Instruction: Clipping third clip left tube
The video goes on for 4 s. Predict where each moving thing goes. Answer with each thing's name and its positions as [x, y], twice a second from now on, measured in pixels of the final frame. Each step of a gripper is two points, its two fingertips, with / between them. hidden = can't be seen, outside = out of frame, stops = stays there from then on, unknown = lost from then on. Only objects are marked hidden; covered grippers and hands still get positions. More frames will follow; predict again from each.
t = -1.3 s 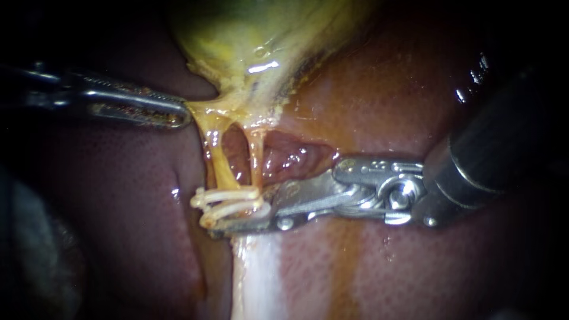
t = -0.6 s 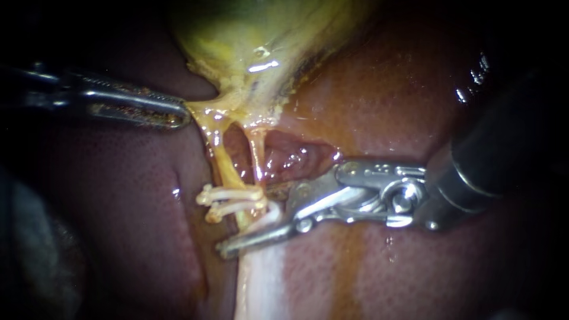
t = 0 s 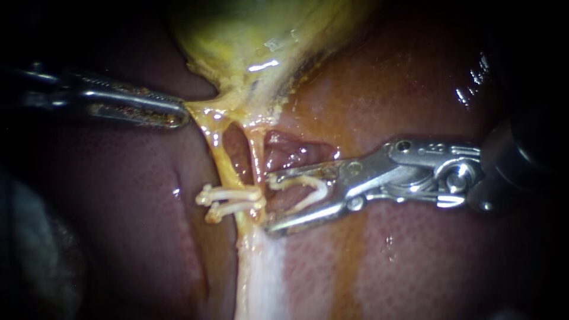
white surgical clip: [299, 197] [299, 173] [290, 163] [273, 166] [254, 172] [225, 168] [201, 156] [196, 141] [195, 140]
yellowish tube (cystic duct): [228, 175] [228, 175] [228, 175] [228, 175] [228, 175] [226, 175] [224, 171] [222, 162] [222, 162]
right gripper: [268, 180]/[266, 230] [265, 154]/[262, 206] [256, 144]/[250, 194] [244, 148]/[230, 194] [228, 154]/[214, 198] [194, 152]/[186, 193] [168, 142]/[160, 179] [164, 126]/[150, 160] [162, 129]/[151, 156]

